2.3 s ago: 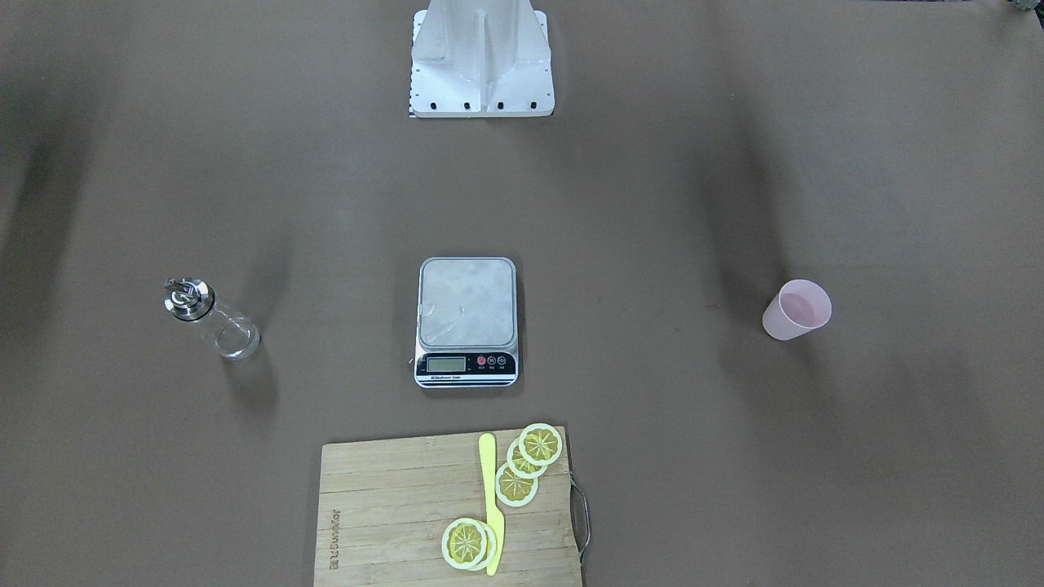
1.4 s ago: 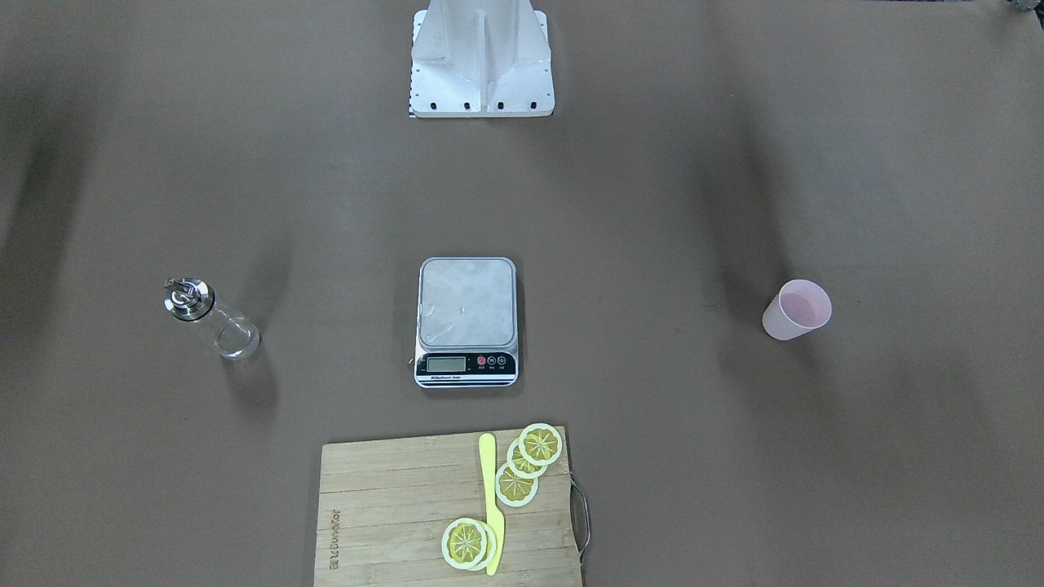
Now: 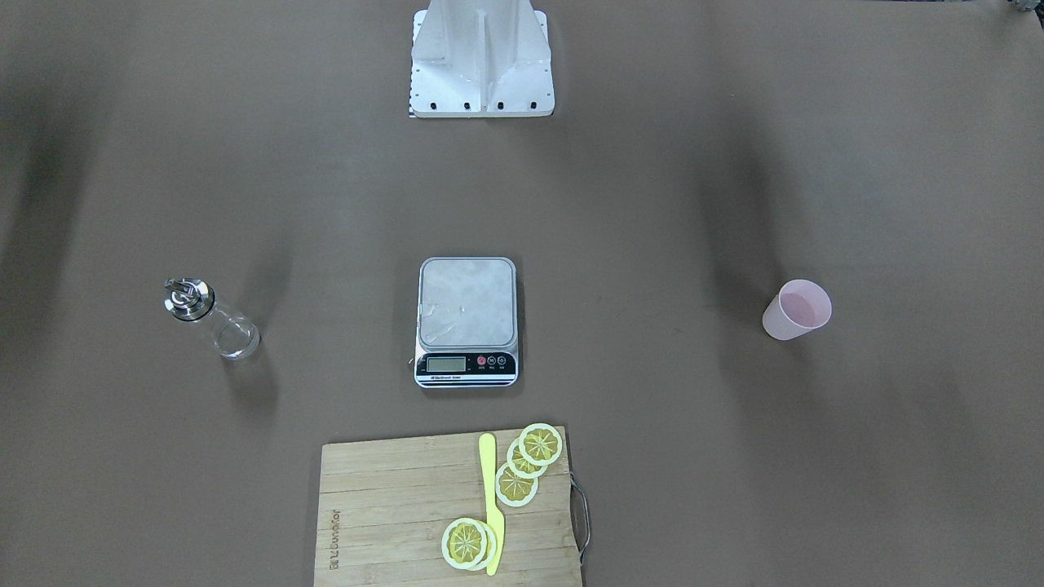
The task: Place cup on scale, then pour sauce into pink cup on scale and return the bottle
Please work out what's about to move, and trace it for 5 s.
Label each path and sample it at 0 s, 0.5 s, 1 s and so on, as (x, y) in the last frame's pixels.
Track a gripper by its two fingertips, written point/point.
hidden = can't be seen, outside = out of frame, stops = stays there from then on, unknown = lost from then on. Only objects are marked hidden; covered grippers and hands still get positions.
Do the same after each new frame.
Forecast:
pink plastic cup: (796, 310) (796, 310) (796, 310) (796, 310) (796, 310) (796, 310) (796, 310) (769, 302) (731, 290) (693, 279) (621, 276)
robot's left gripper: outside outside outside (1024, 249)/(971, 258) (923, 280)/(874, 292) (858, 284)/(811, 295) (841, 293)/(803, 301) (831, 297)/(808, 302) (809, 294)/(808, 295) (754, 277)/(753, 277) (593, 232)/(591, 233)

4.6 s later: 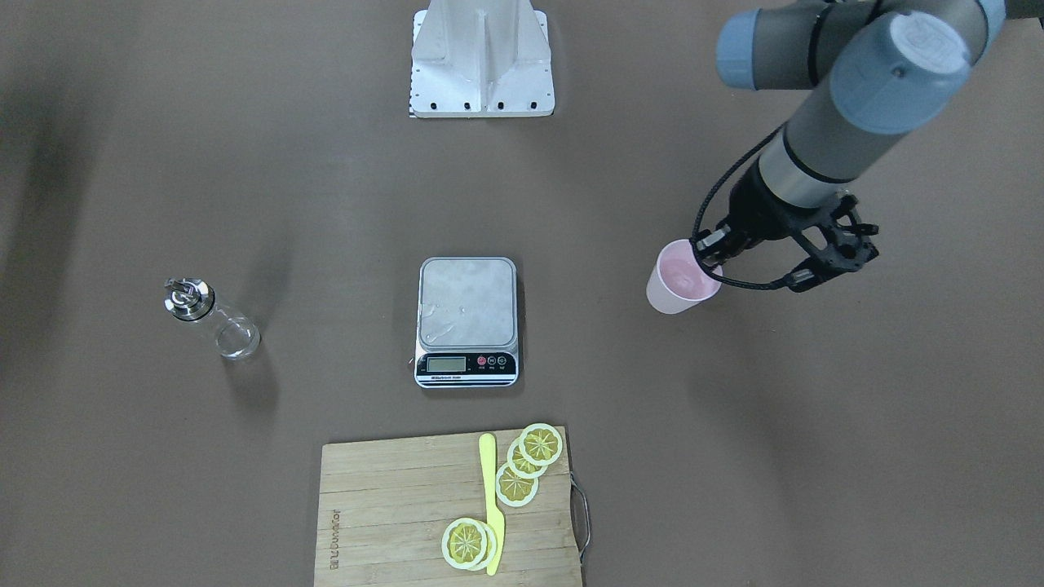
pink plastic cup: (682, 276) (595, 276) (508, 277) (467, 278) stops
robot's left gripper: (710, 265)/(708, 266) (554, 231)/(553, 232) (499, 265)/(498, 266) (490, 258)/(489, 259) (491, 264)/(490, 265) (510, 247)/(477, 261) (578, 208)/(523, 228) (633, 214)/(578, 234) (662, 226)/(607, 246) (672, 230)/(617, 250) (676, 232)/(621, 251)
robot's right gripper: outside outside outside outside outside outside outside outside (69, 180)/outside (173, 205)/(98, 228) (197, 239)/(127, 259)

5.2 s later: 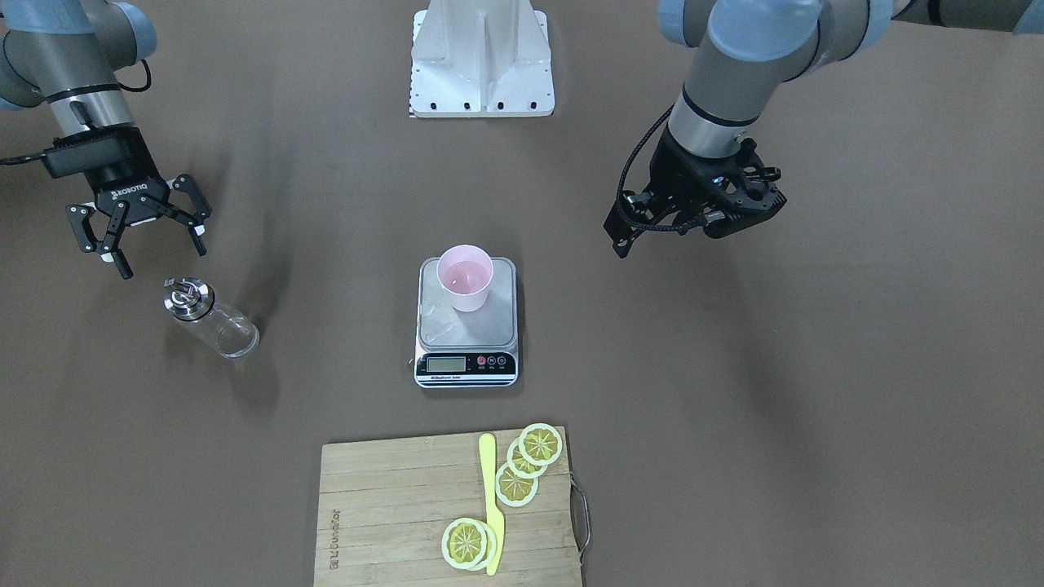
clear glass bottle with metal spout: (214, 320) (214, 320) (214, 320) (214, 320) (214, 320) (214, 320) (214, 320) (215, 323) (217, 329) (228, 330) (245, 324)
robot's left gripper: (676, 232)/(622, 251) (677, 233)/(622, 252) (677, 234)/(622, 255) (675, 236)/(622, 257) (673, 238)/(619, 259) (673, 238)/(619, 259) (673, 238)/(619, 259) (673, 238)/(619, 259) (672, 236)/(618, 257) (676, 237)/(622, 258) (700, 241)/(644, 260)
robot's right gripper: (202, 255)/(133, 275) (223, 262)/(156, 280) (245, 278)/(178, 295) (248, 291)/(183, 306) (259, 303)/(198, 318) (254, 309)/(193, 323) (247, 316)/(186, 329) (251, 324)/(196, 337) (252, 335)/(204, 346) (249, 339)/(196, 350) (259, 341)/(207, 350)

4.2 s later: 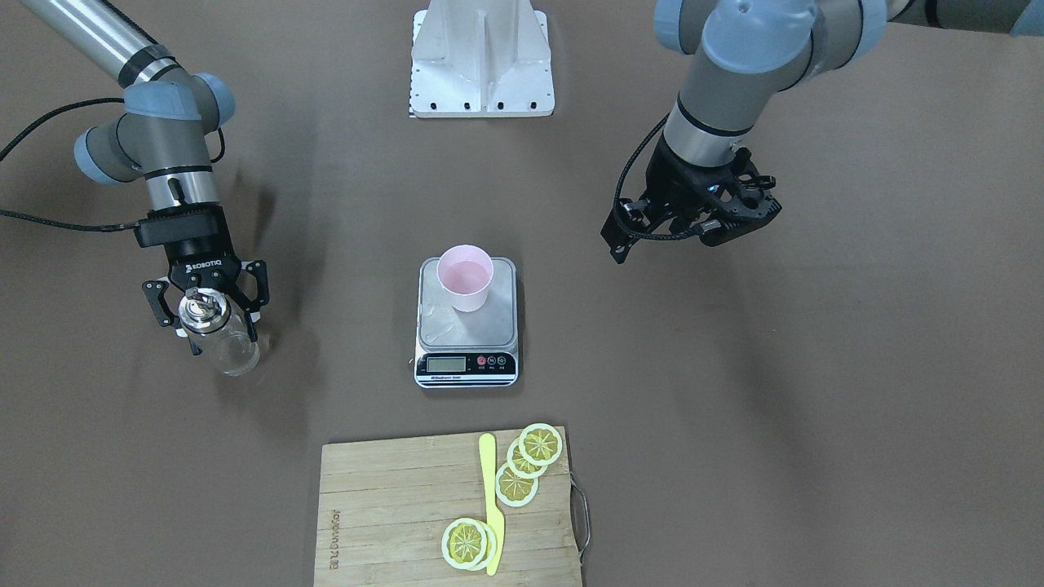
clear glass bottle with metal spout: (219, 333) (236, 327) (253, 321) (272, 313) (295, 301) (319, 289) (338, 286) (347, 288) stops
robot's left gripper: (673, 236)/(619, 257) (683, 239)/(629, 260) (733, 242)/(674, 256) (835, 251)/(770, 256) (888, 255)/(820, 258) (901, 256)/(832, 260) (913, 257)/(844, 263) stops
robot's right gripper: (250, 341)/(201, 352) (256, 338)/(203, 348) (259, 340)/(212, 348) (287, 324)/(251, 326) (310, 308)/(284, 305) (311, 303)/(294, 297) (331, 302)/(324, 295) (331, 306)/(334, 298) stops

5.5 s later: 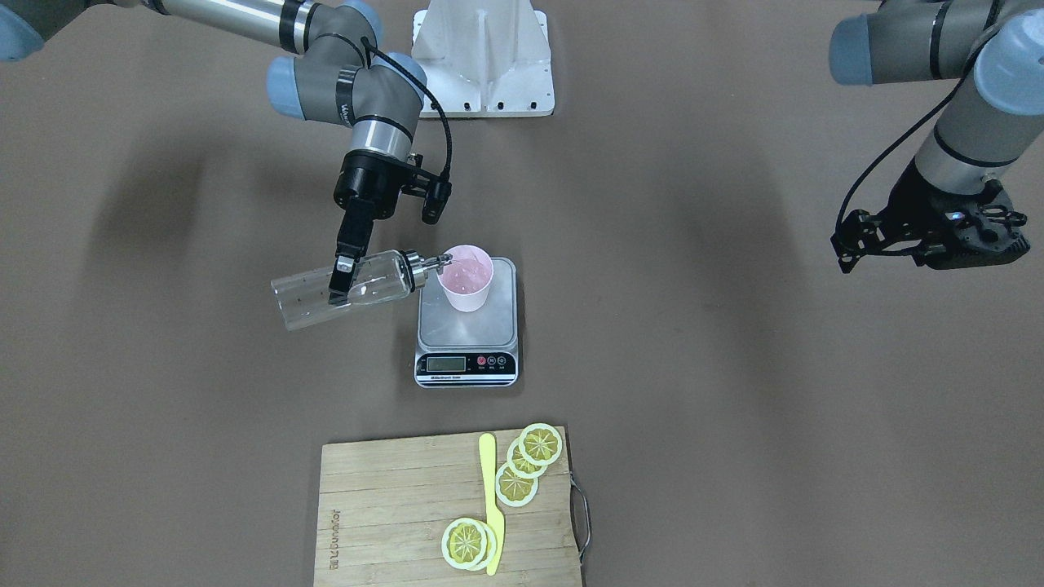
clear glass bottle with metal spout: (351, 289) (340, 292) (324, 296) (257, 311) (193, 356) (170, 379) (162, 388) stops
robot's right gripper: (334, 308)/(335, 296) (354, 313)/(335, 305) (338, 314)/(293, 316) (283, 329)/(227, 337) (222, 372)/(165, 381) (193, 393)/(139, 403) (190, 397)/(138, 405) (196, 393)/(132, 402) (196, 387)/(126, 396) (190, 346)/(121, 359) (176, 267)/(109, 286)

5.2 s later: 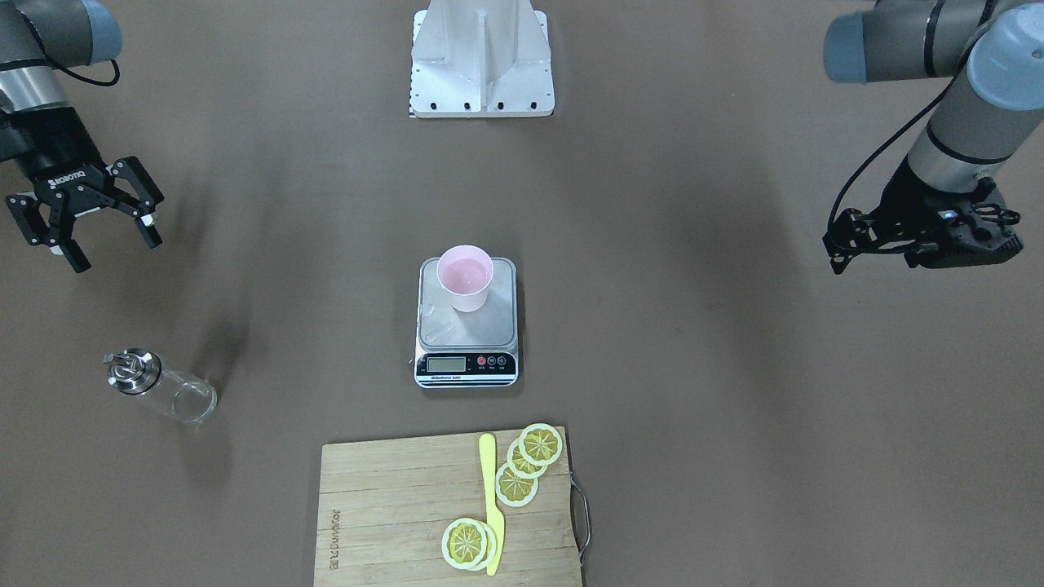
robot's left gripper: (905, 263)/(837, 268) (905, 263)/(837, 268) (904, 263)/(836, 268) (908, 265)/(840, 270) (946, 267)/(877, 274) outside/(1000, 261) outside outside outside stops
robot's right gripper: (154, 247)/(87, 268) (24, 238)/outside outside outside outside outside outside outside outside outside outside

